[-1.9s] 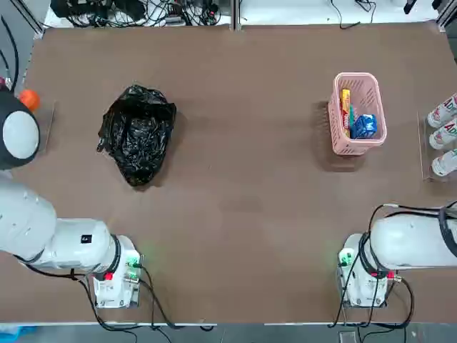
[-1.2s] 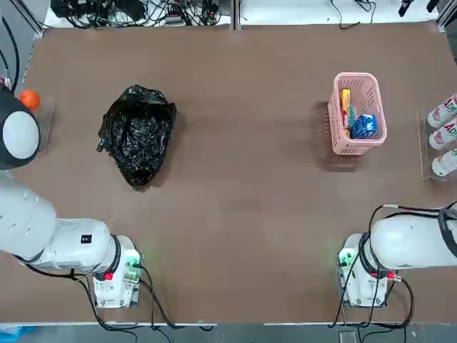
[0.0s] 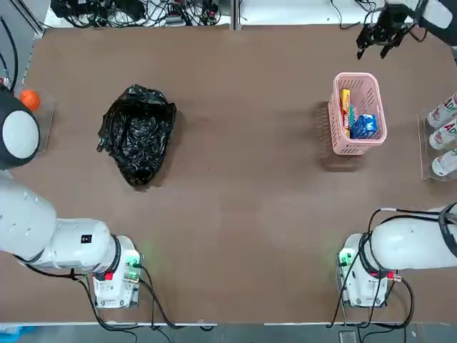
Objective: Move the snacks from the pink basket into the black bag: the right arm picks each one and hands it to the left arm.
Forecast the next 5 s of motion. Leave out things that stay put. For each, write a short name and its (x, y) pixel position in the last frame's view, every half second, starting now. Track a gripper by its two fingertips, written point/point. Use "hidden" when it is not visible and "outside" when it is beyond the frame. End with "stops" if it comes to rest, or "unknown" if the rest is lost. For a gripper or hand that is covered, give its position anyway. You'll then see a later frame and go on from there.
right gripper: (358, 59)/(382, 58) (356, 82)/(378, 81) (358, 96)/(378, 95) (358, 108)/(378, 106) (359, 116)/(378, 115) (360, 119)/(378, 119) (358, 121)/(377, 121) (357, 125)/(376, 125) (357, 127)/(374, 127) stops

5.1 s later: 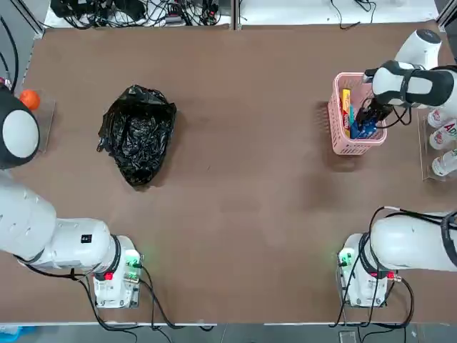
blue cookie box: (363, 128) (363, 127) (366, 124) (371, 113) (378, 91) (363, 81) (332, 74) (298, 61) (270, 54) (241, 46) (238, 43)
left gripper: outside outside outside outside outside (96, 28)/(120, 18) (129, 45)/(151, 30) (160, 53)/(178, 34) (185, 56)/(197, 35) (210, 59)/(216, 36) (213, 58)/(219, 35)
right gripper: (359, 129)/(371, 127) (360, 126)/(372, 125) (365, 119)/(377, 116) (373, 99)/(386, 97) (381, 78)/(394, 74) (366, 67)/(380, 64) (338, 56)/(351, 60) (306, 42)/(318, 51) (278, 35)/(291, 46) (250, 27)/(263, 41) (247, 23)/(260, 38)

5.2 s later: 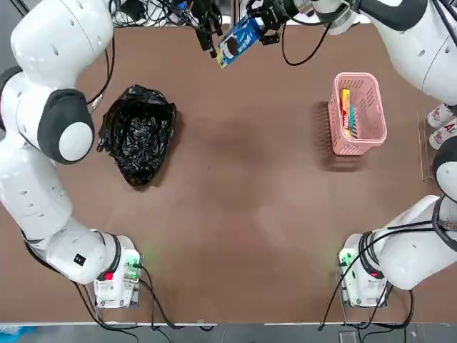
blue cookie box: (237, 41) (235, 41) (233, 40) (231, 40) (204, 35) (179, 57) (155, 86) (132, 114) (134, 121) (139, 129) (138, 130)
left gripper: (214, 57)/(221, 35) (217, 57)/(224, 40) (220, 57)/(226, 45) (223, 57)/(229, 49) (197, 50)/(202, 41) (172, 67)/(180, 56) (147, 93)/(158, 79) (123, 119)/(134, 104) (122, 125)/(136, 110) (122, 129)/(141, 114) (116, 102)/(134, 86)
right gripper: (246, 21)/(259, 37) (243, 19)/(258, 39) (241, 16)/(256, 41) (239, 13)/(254, 44) (235, 13)/(250, 45) (255, 27)/(273, 50) (282, 47)/(301, 60) (309, 69)/(329, 72) (331, 76)/(350, 78) (352, 83)/(371, 84) (352, 94)/(370, 94)

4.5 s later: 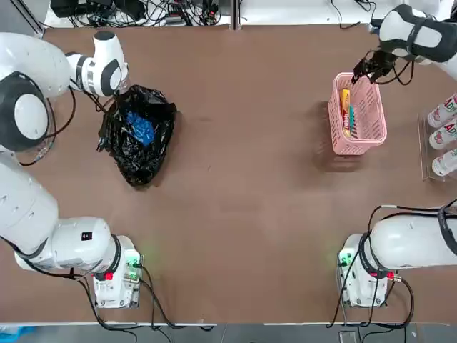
left gripper: (122, 129)/(141, 114) (116, 102)/(134, 86) (105, 72)/(126, 58) (87, 42)/(112, 33) (76, 27)/(101, 20) (75, 24)/(99, 18) outside outside outside outside outside
right gripper: (352, 83)/(371, 84) (352, 94)/(370, 94) (352, 103)/(369, 104) (350, 112)/(364, 112) (345, 118)/(355, 119) (342, 120)/(351, 122) (341, 121)/(349, 124) stops

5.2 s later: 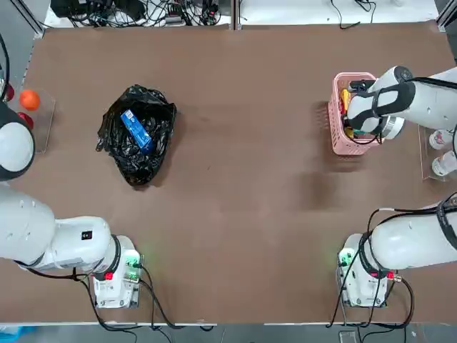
yellow wafer packet: (346, 113) (347, 112) (349, 112) (351, 113) (352, 114) (354, 115) (355, 115) (356, 112) (359, 108) (359, 97) (356, 78)
right gripper: (343, 124)/(347, 125) (343, 122)/(347, 124) (345, 121)/(348, 122) (348, 121)/(352, 122) (352, 121)/(356, 122) (354, 122)/(358, 123) (355, 120)/(359, 121) (358, 116)/(361, 116) (361, 111)/(364, 110) (362, 100)/(366, 98) (361, 81)/(364, 77)

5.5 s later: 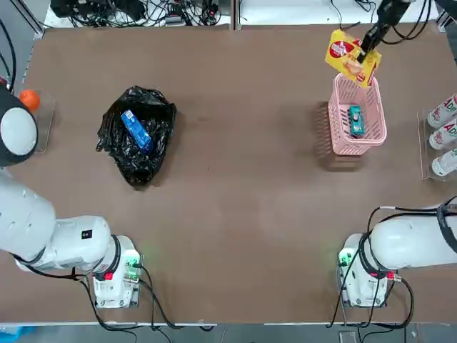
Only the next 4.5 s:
yellow wafer packet: (353, 59) (320, 39) (281, 27) (244, 30) (224, 37) (215, 46) (212, 46) (208, 54) (206, 56) (197, 51)
left gripper: outside outside (133, 33)/(145, 14) (154, 37)/(164, 15) (169, 43)/(179, 19) (172, 42)/(183, 19) (178, 45)/(187, 21) (189, 49)/(196, 27) (191, 44)/(193, 34) (182, 41)/(184, 31)
right gripper: (359, 61)/(362, 57) (327, 43)/(330, 38) (289, 32)/(291, 27) (252, 37)/(254, 31) (233, 48)/(236, 41) (225, 56)/(227, 49) (222, 57)/(224, 50) (218, 62)/(220, 55) (216, 63)/(218, 56) (211, 67)/(222, 51)

